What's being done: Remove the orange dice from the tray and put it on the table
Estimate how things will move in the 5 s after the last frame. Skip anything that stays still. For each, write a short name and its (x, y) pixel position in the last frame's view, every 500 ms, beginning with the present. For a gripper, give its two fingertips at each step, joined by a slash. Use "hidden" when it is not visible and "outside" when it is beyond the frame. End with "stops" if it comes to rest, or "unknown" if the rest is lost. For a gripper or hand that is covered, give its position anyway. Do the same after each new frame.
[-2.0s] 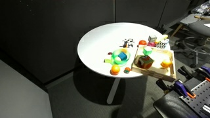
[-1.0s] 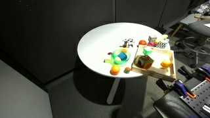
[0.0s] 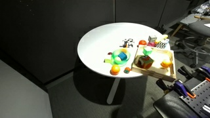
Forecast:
gripper: outside/(190, 1) (197, 2)/(185, 7) (184, 9)/(174, 14) (174, 17)/(163, 22) (172, 22)/(162, 27) (172, 23)/(161, 28) (168, 32)/(158, 37) (164, 40)/(155, 45) (160, 47)/(151, 52) (155, 52)/(147, 58) (155, 55)/(146, 61)

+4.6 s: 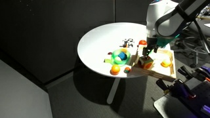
orange multicolored dice: (145, 62) (145, 62) (145, 62) (146, 63) (147, 61) (148, 54) (149, 47) (147, 42) (141, 39) (139, 38) (137, 36)
gripper: (155, 53)/(147, 59) (155, 55)/(146, 61) (151, 56)/(143, 62) (151, 57)/(143, 63) (150, 57)/(145, 61) (152, 53)/(147, 56) (153, 44)/(148, 46) (149, 39)/(145, 41) (144, 35)/(140, 37) (140, 33)/(136, 35) (139, 31)/(134, 33)

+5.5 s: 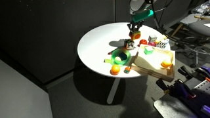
orange multicolored dice: (135, 35) (136, 37) (137, 39) (138, 41) stops
gripper: (138, 32)/(133, 33) (138, 33)/(132, 35) (139, 32)/(130, 36) (139, 32)/(130, 35) (140, 32)/(130, 36) (142, 30)/(133, 34) (146, 30)/(136, 34) (154, 32)/(143, 35) (162, 31)/(151, 35) (168, 28)/(156, 33) (172, 25)/(159, 30)

